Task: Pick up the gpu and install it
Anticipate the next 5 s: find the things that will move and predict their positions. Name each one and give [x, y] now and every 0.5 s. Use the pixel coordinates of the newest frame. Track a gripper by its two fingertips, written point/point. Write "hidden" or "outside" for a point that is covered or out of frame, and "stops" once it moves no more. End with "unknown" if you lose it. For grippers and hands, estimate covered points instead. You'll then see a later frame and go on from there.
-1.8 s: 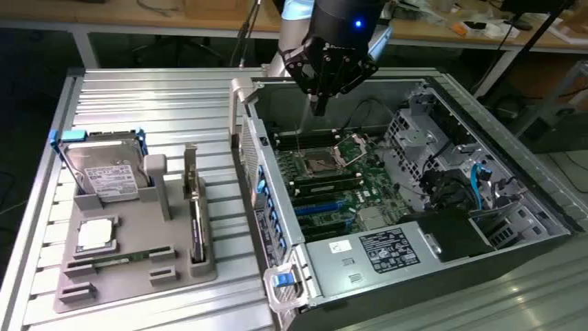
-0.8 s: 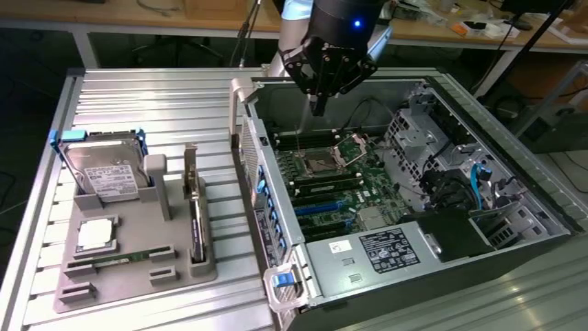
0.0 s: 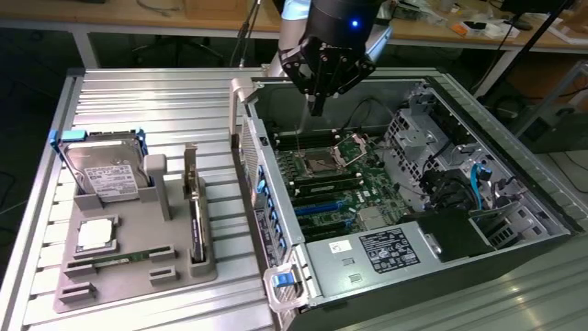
gripper: [313, 111]/[313, 111] [313, 111]/[312, 111] [311, 111]/[311, 111] [311, 111]/[310, 111] [310, 111]/[310, 111] [309, 111]/[308, 111] [307, 111]/[307, 111] [305, 111]/[305, 111] [303, 111]/[303, 111] stops

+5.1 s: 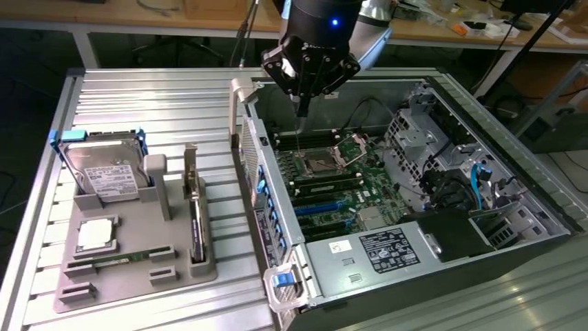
gripper: [299, 112]/[298, 112] [297, 112]/[297, 112] [296, 112]/[295, 112] [294, 112]/[294, 112] [292, 112]/[292, 112] [291, 112]/[290, 112] [289, 112]/[288, 112] [287, 112]/[286, 112] [285, 112]/[284, 112] stops

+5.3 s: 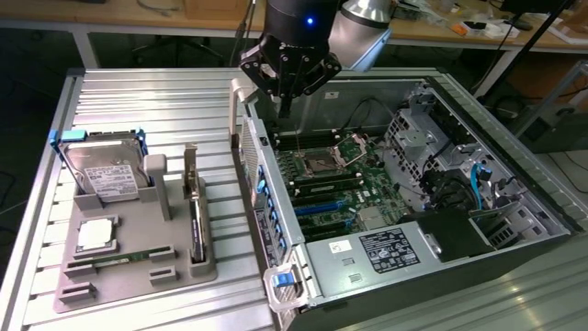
gripper: [281, 113]/[281, 113] [280, 113]/[280, 113] [278, 113]/[278, 113] [277, 113]/[276, 113] [275, 113]/[275, 113] [273, 113]/[272, 113] [270, 113]/[270, 113] [268, 113]/[267, 113] [266, 114]/[265, 114] [263, 114]/[262, 114] [261, 114]/[260, 114]

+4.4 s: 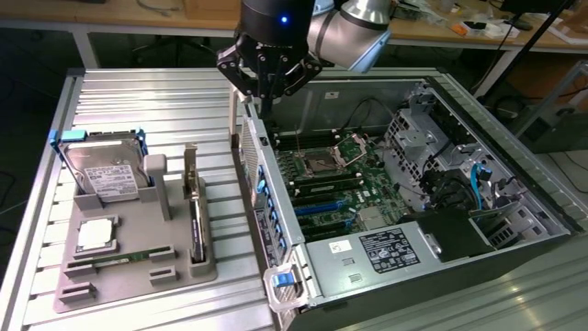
gripper: [263, 114]/[263, 114] [261, 114]/[261, 114] [259, 114]/[259, 114] [257, 114]/[257, 114] [255, 114]/[255, 114] [254, 114]/[253, 114] [252, 115]/[251, 115] [250, 115]/[249, 115] [247, 115]/[247, 115] stops

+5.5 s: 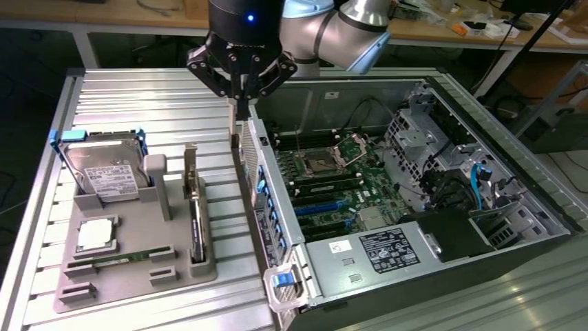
gripper: [240, 115]/[240, 115] [237, 115]/[237, 115] [234, 116]/[234, 116] [229, 117]/[229, 117] [225, 118]/[225, 118] [220, 119]/[220, 119] [216, 120]/[216, 120] [213, 120]/[212, 120] [209, 120]/[208, 120] [205, 121]/[204, 121] [201, 121]/[200, 121]

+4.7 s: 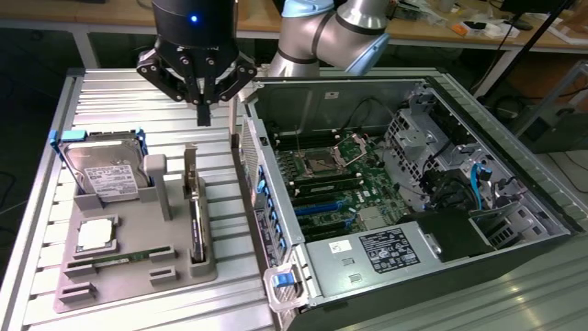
gripper: [203, 121]/[203, 121] [199, 121]/[199, 121] [194, 121]/[194, 121] [189, 122]/[189, 122] [185, 123]/[184, 123] [181, 125]/[180, 125] [181, 125]/[180, 125] [181, 125]/[180, 125] [181, 127]/[181, 127] [181, 130]/[181, 130] [182, 132]/[181, 132]

